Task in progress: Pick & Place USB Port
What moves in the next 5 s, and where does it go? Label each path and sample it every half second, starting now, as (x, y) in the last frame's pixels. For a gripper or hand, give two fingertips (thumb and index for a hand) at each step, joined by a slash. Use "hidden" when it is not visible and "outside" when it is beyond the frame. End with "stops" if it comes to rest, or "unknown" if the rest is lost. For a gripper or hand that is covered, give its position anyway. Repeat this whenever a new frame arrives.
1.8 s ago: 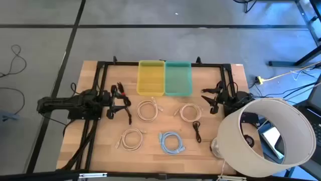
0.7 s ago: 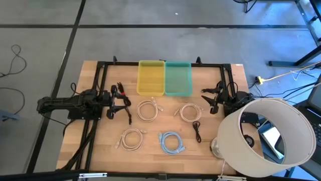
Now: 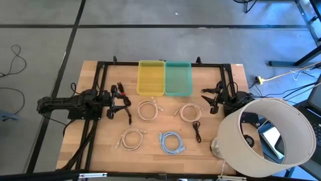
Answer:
robot's left gripper: (128, 99)/(128, 107) (127, 91)/(127, 99) (125, 89)/(126, 96) (124, 84)/(125, 91) (123, 83)/(126, 89) (124, 84)/(127, 91) stops
robot's right gripper: (201, 96)/(203, 90) (202, 100)/(202, 93) (203, 106)/(202, 100) (201, 94)/(203, 88) (202, 86)/(205, 81) (206, 85)/(210, 81) (203, 83)/(207, 79) (213, 91)/(216, 86) (209, 90)/(212, 85) (212, 92)/(214, 88) (213, 89)/(213, 89)

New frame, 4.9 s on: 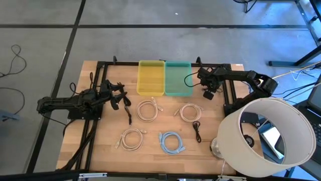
thin black cable: (212, 90) (212, 90) (213, 89) (213, 89) (213, 89) (211, 88) (210, 87) (209, 86) (196, 81) (182, 76) (179, 75)
robot's right gripper: (213, 89)/(213, 89) (218, 87)/(218, 87) (211, 90)/(212, 89) (210, 91)/(214, 84) (212, 92)/(215, 86) (213, 89)/(213, 88) (216, 86)/(217, 86) (207, 81)/(207, 80) (179, 75)/(179, 74) (175, 69)/(175, 68) (178, 72)/(178, 72)

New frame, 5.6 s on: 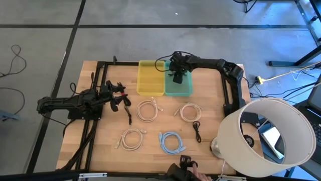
black cable with red tie: (124, 95) (124, 95) (124, 95) (124, 95) (124, 95) (124, 95) (124, 93) (126, 91) (135, 84) (146, 90) (166, 94)
human hand: (189, 170)/(194, 164) (188, 172)/(197, 170) outside outside outside outside outside outside outside outside outside
robot's left gripper: (126, 88)/(128, 95) (126, 88)/(128, 95) (127, 91)/(128, 98) (127, 91)/(129, 97) (118, 96)/(123, 97) (121, 95)/(126, 96) (121, 93)/(126, 94) (125, 93)/(125, 93) (132, 86)/(132, 86) (144, 93)/(144, 93) (168, 95)/(168, 95)
robot's right gripper: (176, 74)/(178, 69) (177, 74)/(180, 65) (186, 101)/(186, 92) (175, 99)/(175, 88) (175, 99)/(175, 89) (176, 102)/(175, 91) (176, 104)/(175, 93) (176, 104)/(175, 94) (176, 104)/(176, 94) (175, 100)/(175, 89) (175, 98)/(176, 87)

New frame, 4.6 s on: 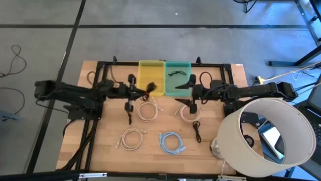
black cable with red tie: (148, 92) (171, 94) (178, 94) (181, 92) (180, 81) (180, 78) (182, 81) (181, 83) stops
robot's left gripper: (148, 93)/(148, 93) (171, 95)/(171, 95) (177, 94)/(177, 94) (172, 93)/(171, 98) (132, 79)/(136, 85) (127, 79)/(131, 85) (127, 79)/(130, 86) (127, 80)/(131, 86) (116, 87)/(120, 93) (122, 110)/(127, 113) (123, 111)/(128, 112)
robot's right gripper: (175, 99)/(175, 88) (175, 98)/(176, 87) (175, 96)/(175, 89) (175, 93)/(176, 91) (179, 80)/(180, 79) (177, 75)/(178, 74) (178, 82)/(179, 81) (175, 83)/(178, 75) (182, 82)/(185, 72) (200, 88)/(206, 78) (200, 93)/(205, 83)

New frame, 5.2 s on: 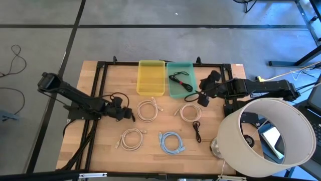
small black cable: (130, 113) (132, 111) (137, 102) (145, 96) (157, 93) (161, 93) (170, 87) (184, 75) (185, 75) (181, 74) (176, 76)
robot's left gripper: (125, 110)/(129, 111) (132, 107)/(132, 107) (137, 98)/(137, 98) (142, 95)/(142, 95) (160, 93)/(160, 93) (160, 92)/(160, 92) (160, 93)/(159, 95) (155, 93)/(153, 101) (154, 95)/(152, 102) stops
robot's right gripper: (195, 91)/(200, 81) (193, 90)/(198, 80) (191, 90)/(197, 80) (170, 99)/(171, 87) (163, 102)/(163, 90) (163, 102)/(163, 94) (165, 93)/(165, 93) (184, 80)/(185, 80) (185, 78)/(186, 78) (182, 79)/(182, 79) (181, 78)/(182, 77)

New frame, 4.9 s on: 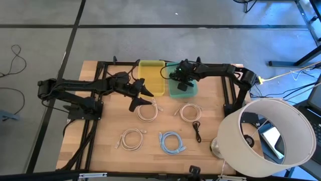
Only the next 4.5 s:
looped black cable: (197, 131) (197, 131) (197, 131) (197, 131) (197, 131) (197, 131) (197, 132) (195, 130) (194, 123) (193, 117)
robot's right gripper: (181, 78)/(182, 77) (181, 79)/(183, 73) (190, 75)/(193, 68) (207, 113)/(210, 107) (201, 129)/(204, 125) (198, 130)/(202, 126) (193, 134)/(198, 131) (195, 130)/(195, 130) (196, 131)/(196, 131) (195, 117)/(195, 116)

